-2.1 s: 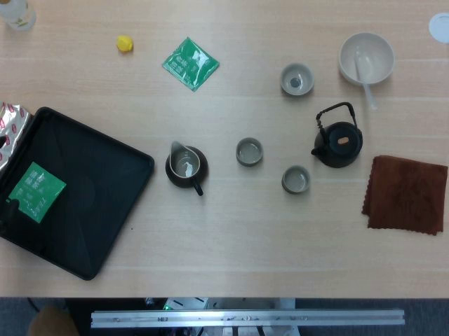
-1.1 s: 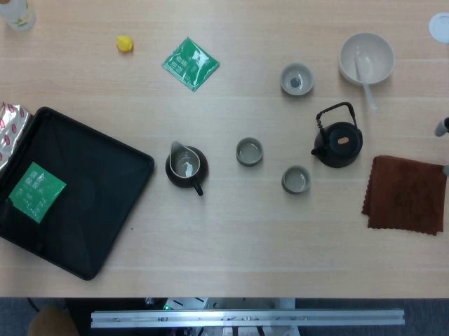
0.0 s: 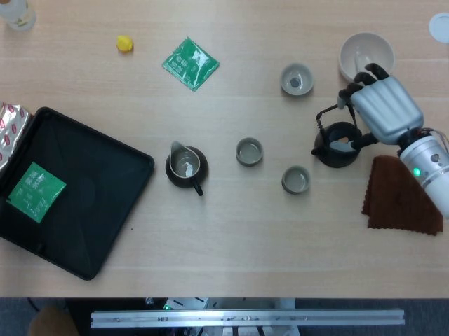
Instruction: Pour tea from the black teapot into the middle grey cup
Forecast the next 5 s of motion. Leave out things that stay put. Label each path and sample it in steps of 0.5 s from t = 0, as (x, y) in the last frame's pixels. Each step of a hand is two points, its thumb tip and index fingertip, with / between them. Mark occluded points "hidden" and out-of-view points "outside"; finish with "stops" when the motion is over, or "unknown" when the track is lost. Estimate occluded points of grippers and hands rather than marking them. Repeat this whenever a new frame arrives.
right robot hand: (330, 145)/(341, 107) (307, 137)/(318, 101) (309, 141)/(320, 108) (315, 145)/(326, 112) (323, 150)/(334, 117) (329, 161)/(335, 124) (335, 165)/(337, 131) (337, 163)/(339, 133) (320, 156)/(340, 131) (314, 136)/(340, 126) (317, 121)/(338, 119)

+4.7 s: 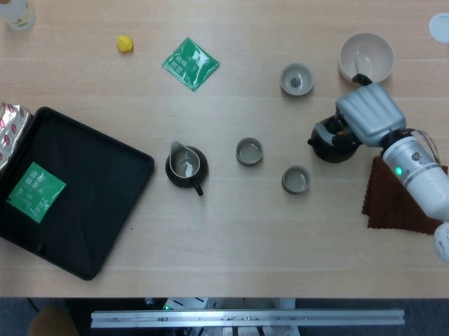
black teapot: (335, 139) (331, 132) (323, 133) (311, 130) (287, 121) (288, 121) (283, 119) (275, 118) (275, 117) (279, 121) (287, 127)
right robot hand: (316, 125)/(341, 123) (317, 118)/(335, 116) (305, 123)/(321, 123) (290, 126)/(303, 127) (261, 122)/(272, 121) (255, 128)/(266, 126) (248, 129)/(258, 127) (239, 134)/(249, 131) (239, 134)/(249, 131) (243, 134)/(254, 131) (258, 130)/(270, 129)

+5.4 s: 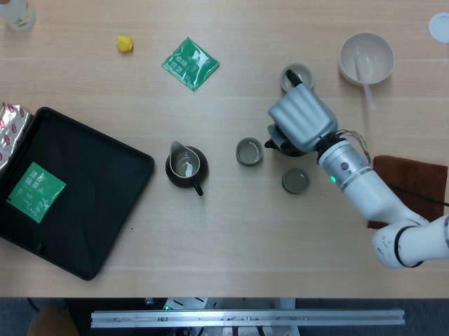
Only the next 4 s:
black teapot: (293, 132) (310, 132) (319, 133) (326, 133) (328, 134) stops
right robot hand: (270, 127)/(283, 127) (290, 123)/(304, 124) (303, 124)/(316, 123) (311, 127)/(324, 121) (309, 134)/(318, 114) (339, 122)/(341, 101) (387, 106)/(382, 90) outside outside

